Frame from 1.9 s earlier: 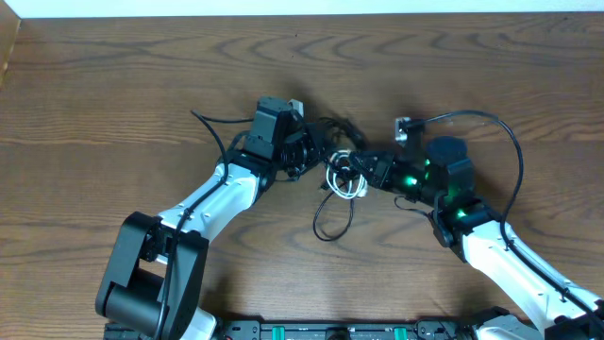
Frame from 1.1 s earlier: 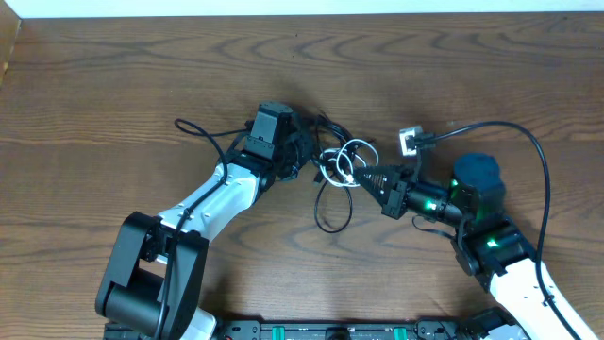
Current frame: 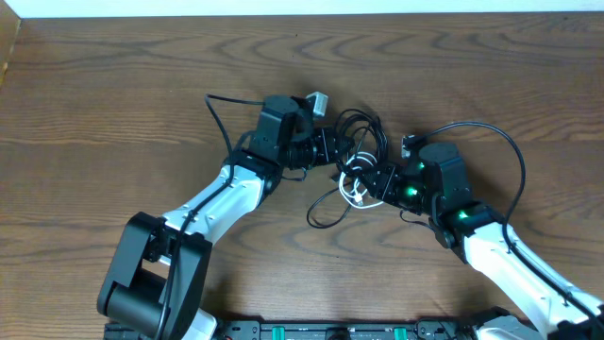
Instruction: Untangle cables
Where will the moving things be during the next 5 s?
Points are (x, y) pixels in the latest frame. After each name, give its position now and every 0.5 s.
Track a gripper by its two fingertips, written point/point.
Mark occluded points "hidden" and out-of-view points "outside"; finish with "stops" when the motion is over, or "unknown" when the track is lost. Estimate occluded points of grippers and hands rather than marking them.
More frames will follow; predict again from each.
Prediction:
black cable: (354, 157) (352, 156) (348, 154) (346, 136) (360, 138) (373, 140) (376, 137) (376, 134) (374, 127) (347, 106) (323, 110)
white cable: (359, 182) (360, 177) (359, 170) (362, 159) (369, 162) (377, 165) (376, 163) (375, 160) (378, 158) (374, 145) (377, 142)
robot's left gripper: (353, 142)/(354, 142) (358, 146)/(359, 146) (352, 140)/(353, 140) (342, 116)/(343, 115) (358, 113)/(359, 112) (374, 124)/(375, 124) (374, 125)/(375, 124) (370, 117)/(371, 117) (388, 121)/(389, 120) (327, 85)/(327, 85) (301, 96)/(302, 95)
robot's right gripper: (360, 174)/(368, 178) (365, 174)/(365, 174) (363, 163)/(363, 163) (404, 188)/(404, 189) (401, 172)/(416, 182) (401, 162)/(413, 170) (383, 168)/(390, 174) (378, 170)/(387, 177) (390, 172)/(394, 175) (430, 180)/(430, 180) (474, 178)/(474, 178)

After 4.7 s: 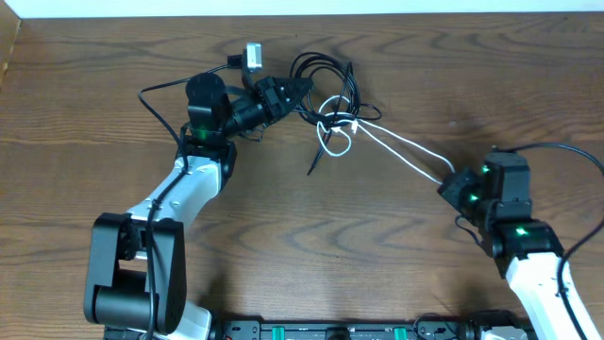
black cable: (329, 97) (319, 119) (327, 133) (343, 138) (356, 139) (361, 143) (349, 148) (358, 150) (362, 150) (364, 150) (364, 156)
white cable: (370, 137) (381, 145) (361, 152) (364, 155) (375, 157) (378, 163) (366, 170) (365, 180) (369, 180) (374, 176) (378, 181)
robot's left gripper: (308, 82)/(309, 82) (287, 106)/(288, 105) (306, 117)/(306, 116) (339, 115)/(340, 114) (355, 124)/(356, 123) (365, 127)/(366, 126) (356, 121)/(357, 121) (371, 137)/(371, 137) (373, 147)/(373, 147) (376, 149)/(377, 150) (377, 144)/(377, 144)
robot's right gripper: (451, 179)/(451, 179) (479, 177)/(479, 177) (464, 172)/(472, 180) (410, 170)/(423, 177) (364, 171)/(378, 169) (366, 174)/(375, 172) (344, 182)/(344, 182) (355, 165)/(381, 160) (390, 156)/(418, 167) (400, 156)/(430, 170) (394, 158)/(426, 165)

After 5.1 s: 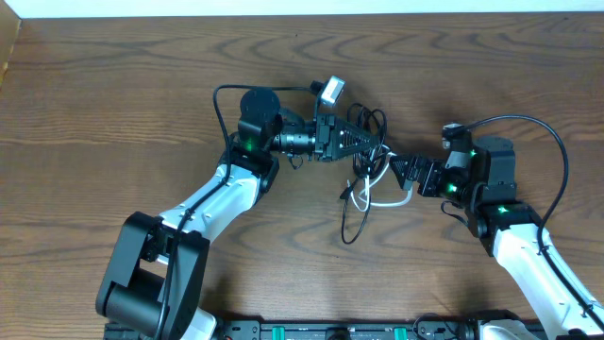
black cable: (364, 158) (366, 169) (364, 170) (371, 156) (383, 141) (440, 185) (440, 201) (404, 198) (389, 196) (389, 196) (361, 195)
white cable: (379, 182) (379, 187) (376, 187) (379, 180) (409, 168) (434, 180) (430, 189) (407, 196) (391, 202) (390, 204) (360, 204)
robot's left gripper: (377, 142)/(377, 141) (377, 131)/(377, 130) (376, 128)/(377, 127) (378, 122)/(378, 121) (374, 134)/(375, 134) (331, 138)/(335, 136) (319, 138)/(334, 131) (312, 140)/(331, 127) (327, 157)/(350, 144) (323, 160)/(348, 147) (312, 173)/(338, 159)
robot's right gripper: (391, 160)/(424, 164) (388, 166)/(415, 165) (375, 174)/(390, 171) (386, 168)/(386, 168) (433, 168)/(433, 168) (460, 169)/(460, 169) (413, 147)/(413, 147) (401, 177)/(404, 178) (405, 182)/(441, 194) (388, 177)/(418, 188) (352, 175)/(379, 174)

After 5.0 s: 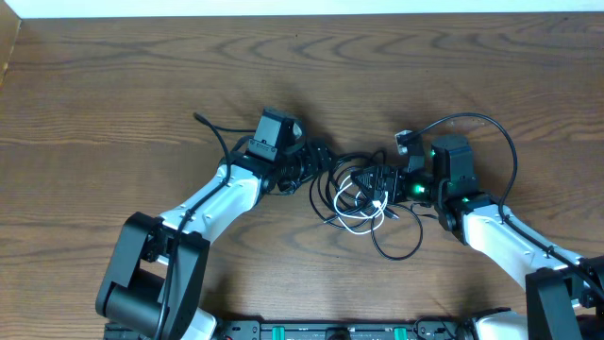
black cable: (361, 195) (361, 195) (361, 195) (359, 192) (352, 182) (346, 166) stops
white cable: (360, 204) (359, 204) (358, 204) (354, 200) (348, 187) (344, 170) (344, 168) (343, 166) (343, 166) (344, 166) (364, 163)
robot's left gripper: (312, 173)/(338, 159) (303, 169)/(334, 169) (312, 163)/(343, 177) (322, 171)/(330, 175) (309, 162)/(310, 163) stops
robot's right gripper: (352, 175)/(379, 174) (352, 178)/(378, 178) (353, 180)/(379, 180) (353, 181)/(379, 182) (362, 184)/(389, 189) (358, 178)/(377, 184) (339, 186)/(362, 184) (322, 184)/(346, 169) (320, 185)/(338, 171) (321, 183)/(321, 183) (391, 144)/(391, 144)

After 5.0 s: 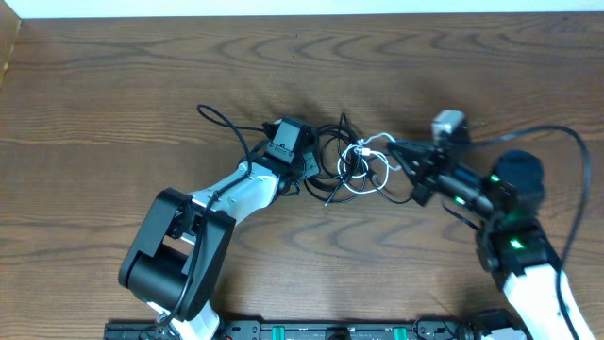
white cable: (364, 163) (356, 169) (350, 164) (348, 163) (345, 161) (353, 155) (371, 153) (367, 158) (355, 158) stops
robot's right gripper: (391, 144)/(391, 144) (488, 121)/(488, 121) (410, 157)/(428, 155) (367, 169)/(379, 168) (361, 166)/(361, 166) (385, 139)/(385, 139) (443, 123)/(443, 123) (485, 156)/(490, 159) (393, 160)/(406, 159) (345, 170)/(360, 173) (349, 161)/(365, 168)

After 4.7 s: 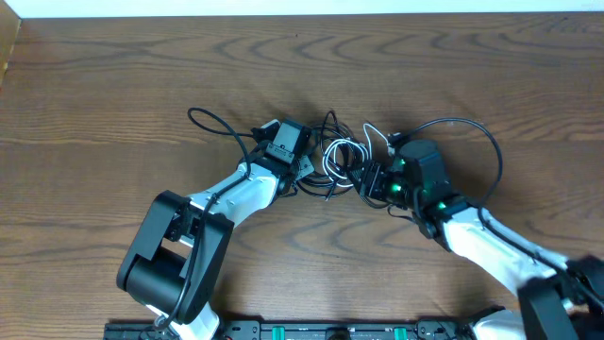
white cable: (350, 158) (350, 157) (348, 150) (354, 149) (354, 143) (344, 165) (348, 163) stops
robot's right gripper: (349, 170)/(364, 176) (349, 156)/(361, 162) (338, 139)/(338, 139) (365, 116)/(365, 116) (394, 77)/(394, 77) (409, 23)/(409, 23) (394, 79)/(402, 78) (338, 144)/(349, 141) (345, 170)/(353, 168) (367, 172)/(379, 175) (358, 165)/(372, 174)

